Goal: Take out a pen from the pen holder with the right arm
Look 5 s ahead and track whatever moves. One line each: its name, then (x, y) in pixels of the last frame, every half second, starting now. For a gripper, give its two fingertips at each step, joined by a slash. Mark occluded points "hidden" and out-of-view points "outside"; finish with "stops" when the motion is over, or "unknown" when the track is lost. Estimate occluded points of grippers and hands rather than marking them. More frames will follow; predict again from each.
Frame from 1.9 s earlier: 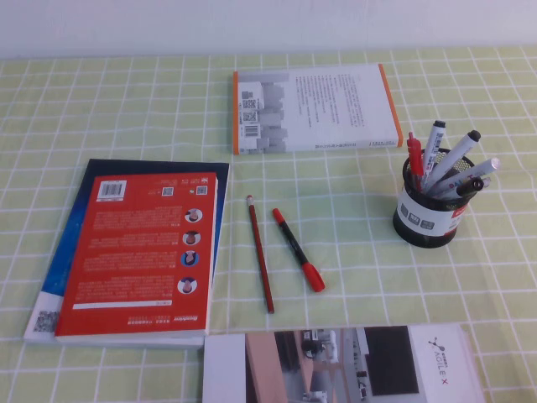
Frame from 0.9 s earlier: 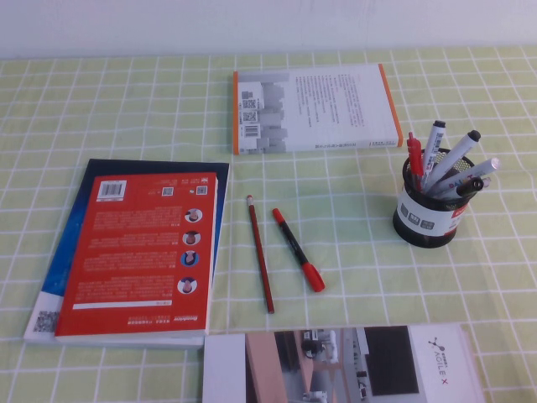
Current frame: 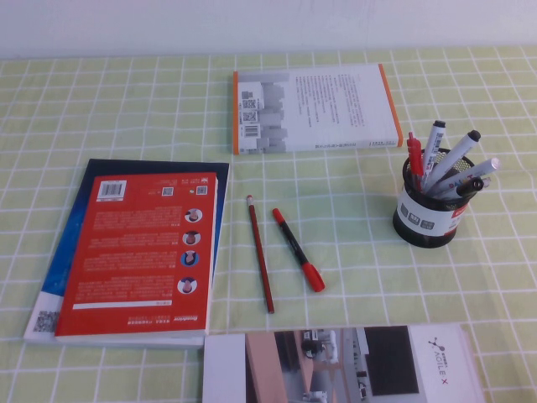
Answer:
robot's right gripper: outside outside outside outside outside (524, 197)/(525, 197) (501, 212)/(527, 205) (456, 231)/(483, 222) (451, 187)/(478, 180) (456, 178)/(483, 174) (459, 171)/(487, 168)

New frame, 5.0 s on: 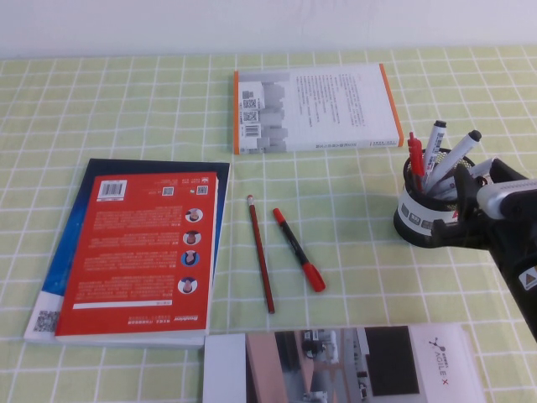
white whiteboard marker with black cap: (443, 201) (445, 201) (443, 201) (441, 201) (439, 201) (441, 197) (455, 178) (461, 158) (412, 202) (363, 246) (351, 254)
robot's right gripper: (459, 171)/(487, 168) (464, 178)/(499, 173) (448, 184)/(482, 178) (440, 187)/(471, 181) (451, 184)/(468, 181) (454, 184)/(465, 182) (471, 150)/(483, 148) (497, 128)/(510, 125) (441, 126)/(452, 121) (365, 179)/(375, 176) (338, 193)/(348, 191)

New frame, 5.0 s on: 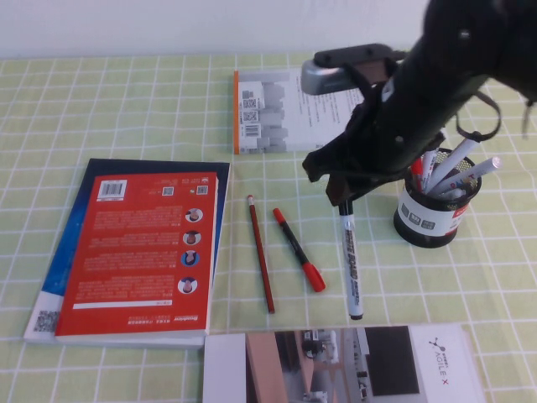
white whiteboard marker with black cap: (350, 254) (338, 254) (336, 245) (331, 248) stops
robot's right gripper: (336, 195)/(346, 193) (322, 203)/(331, 201) (314, 197)/(322, 196) (304, 201)/(320, 199) (314, 164)/(316, 163) (433, 197)/(433, 197) outside outside outside outside outside

